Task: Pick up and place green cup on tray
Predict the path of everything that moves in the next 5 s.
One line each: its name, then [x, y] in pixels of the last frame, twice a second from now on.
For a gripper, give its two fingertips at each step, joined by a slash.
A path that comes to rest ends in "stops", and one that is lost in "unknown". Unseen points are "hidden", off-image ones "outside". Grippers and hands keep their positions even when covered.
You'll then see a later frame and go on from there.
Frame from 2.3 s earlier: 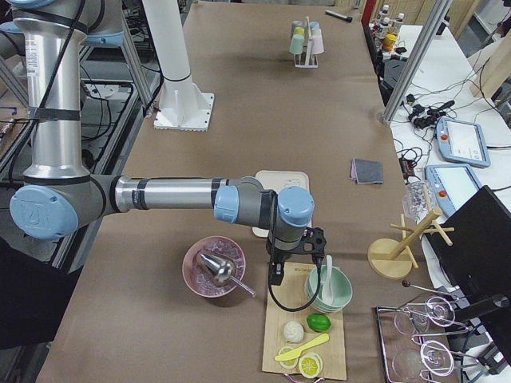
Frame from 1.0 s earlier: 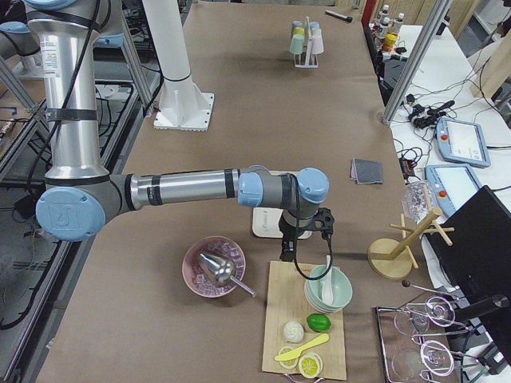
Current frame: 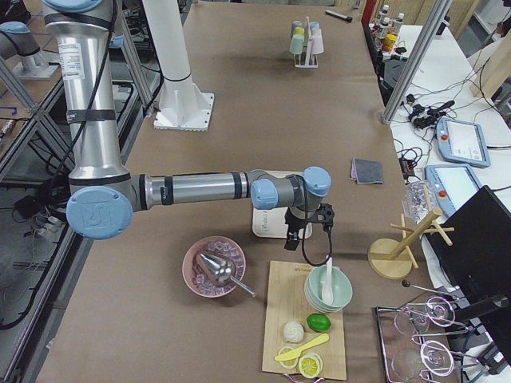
robot's right gripper: [288, 225]/[287, 248] [287, 226]/[286, 248] [286, 226]/[284, 247] [286, 229]/[284, 250] [283, 229]/[282, 248] [282, 230]/[280, 247] [281, 231]/[279, 246] [280, 233]/[279, 244] [279, 235]/[278, 244] stops

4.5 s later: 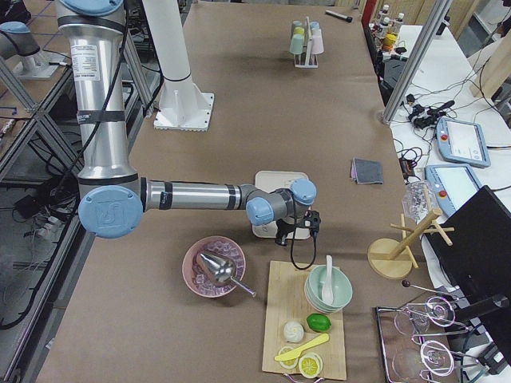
cream rectangular tray: [282, 203] [283, 204] [283, 205] [285, 203] [288, 199] [291, 196] [294, 190] [295, 183] [297, 175] [299, 160] [300, 144]
robot's left gripper: outside/[294, 1] outside/[294, 1] outside/[294, 1] outside/[294, 1] outside/[294, 0] outside outside outside/[288, 4] [295, 2]/[282, 10] [291, 7]/[276, 14] [287, 12]/[275, 17]
robot's right gripper: [278, 238]/[278, 243] [278, 239]/[277, 243] [278, 239]/[278, 241] [280, 236]/[280, 238] [284, 232]/[283, 233] [288, 224]/[287, 225] [289, 218]/[289, 219] [288, 214]/[288, 215] [290, 203]/[290, 204] [294, 185]/[294, 187] [295, 168]/[295, 169]

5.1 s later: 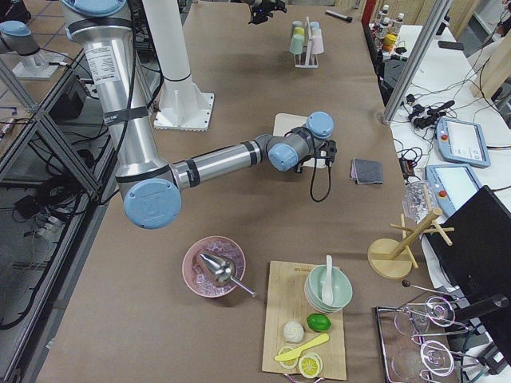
cream rectangular tray: [300, 141] [295, 129] [289, 117] [284, 106] [281, 101] [279, 100] [278, 99] [276, 102] stops
robot's left gripper: [286, 14]/[273, 18] [277, 30]/[268, 29] [279, 41]/[273, 36] [285, 43]/[279, 36] [287, 45]/[281, 38] [291, 47]/[284, 39] [296, 48]/[289, 40] [299, 48]/[292, 40] stops
robot's right gripper: [294, 165]/[294, 166] [291, 151]/[291, 152] [286, 136]/[286, 137] [281, 126]/[281, 126] [277, 120]/[277, 121] [275, 120]/[275, 121] [273, 119]/[272, 120] [271, 120]/[271, 122] [274, 118]/[273, 127] [284, 115]/[283, 133] [296, 123]/[294, 141]

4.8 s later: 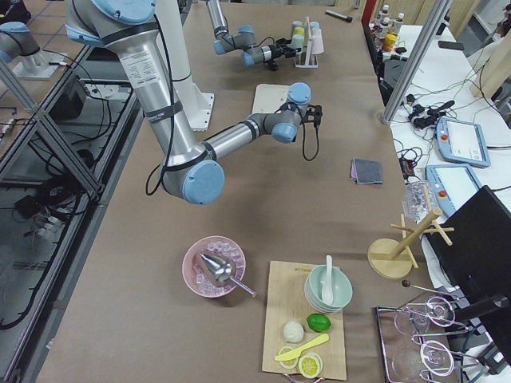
light green cup: [297, 45] [298, 43] [299, 42] [299, 34] [299, 26] [299, 30] [298, 43] [294, 62] [292, 81] [288, 88] [284, 94]
robot's left gripper: [301, 50]/[294, 42] [301, 50]/[296, 44] [302, 47]/[297, 41] [300, 34]/[295, 29] [301, 28]/[296, 25] [301, 28]/[297, 30] [305, 40]/[299, 51] [302, 62]/[292, 72] [298, 81]/[287, 87] [292, 91]/[281, 94] [289, 96]/[279, 99]
robot's right gripper: [293, 121]/[291, 139] [299, 123]/[296, 141] [307, 132]/[304, 150] [306, 145]/[309, 163] [297, 165]/[303, 184] [287, 177]/[292, 197] [277, 196]/[281, 217] [270, 214]/[272, 237] [271, 230]/[271, 256] [269, 236]/[268, 262] [270, 239]/[269, 265]

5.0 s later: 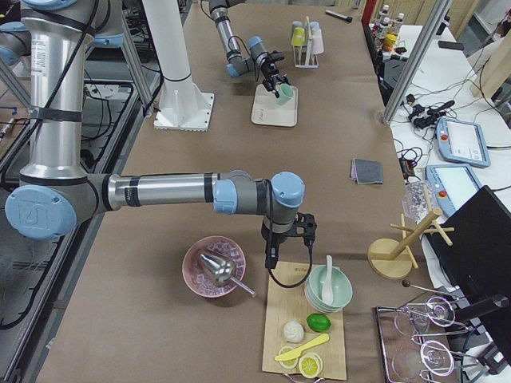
robot's left gripper: [289, 96]/[279, 98] [290, 99]/[281, 103] [291, 99]/[280, 103] [290, 96]/[277, 100] [290, 89]/[275, 93] [316, 59]/[303, 67] [341, 13]/[336, 26] outside/[315, 3] outside/[298, 1] stops
robot's right gripper: [270, 239]/[269, 265] [271, 244]/[270, 270] [274, 237]/[273, 263] [277, 235]/[276, 261] [277, 235]/[276, 261] [277, 234]/[276, 261] [277, 233]/[276, 259] [277, 234]/[276, 260] [278, 234]/[277, 260] [279, 233]/[278, 260] [278, 237]/[276, 264]

